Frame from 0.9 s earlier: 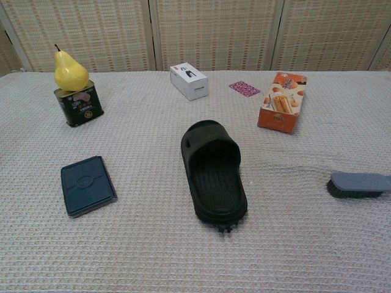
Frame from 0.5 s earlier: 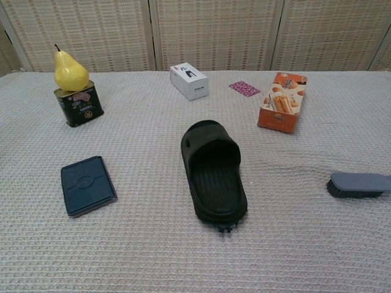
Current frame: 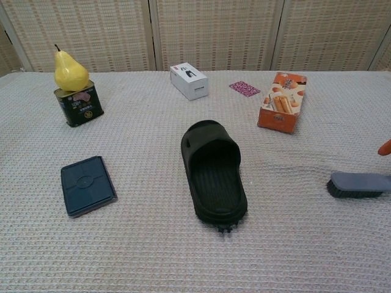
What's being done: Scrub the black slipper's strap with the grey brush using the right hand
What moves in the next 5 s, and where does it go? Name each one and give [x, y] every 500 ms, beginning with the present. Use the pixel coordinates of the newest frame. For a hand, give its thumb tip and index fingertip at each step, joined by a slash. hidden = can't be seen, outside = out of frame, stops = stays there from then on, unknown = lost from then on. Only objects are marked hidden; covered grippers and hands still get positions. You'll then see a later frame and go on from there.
grey brush: [376, 185] [376, 185] [377, 186] [379, 182] [379, 162] [346, 132] [282, 120] [250, 123] [235, 122] [255, 125] [244, 125]
right robot hand: [390, 186]/[380, 153] [387, 197]/[357, 165] [380, 198]/[362, 175] [376, 194]/[364, 172] [375, 175]/[369, 153] [337, 145]/[332, 124] [275, 129]/[270, 112] [243, 133]/[238, 117] [228, 133]/[223, 117] [247, 136]/[243, 119] [236, 136]/[233, 120]

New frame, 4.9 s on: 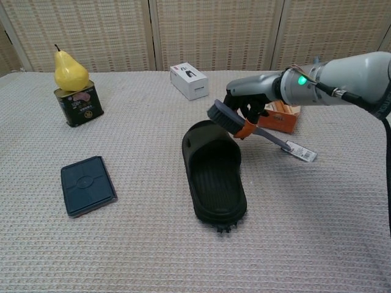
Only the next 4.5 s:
grey brush: [243, 124] [247, 128] [260, 128] [250, 132] [276, 127] [315, 132] [383, 173] [378, 180] [370, 174] [363, 172]
right robot hand: [235, 136]/[232, 120] [238, 139]/[235, 123] [251, 141]/[246, 125] [241, 145]/[235, 128] [266, 141]/[260, 124] [306, 147]/[298, 128] [378, 185]/[365, 165] [367, 193]/[344, 175] [377, 194]/[327, 160] outside

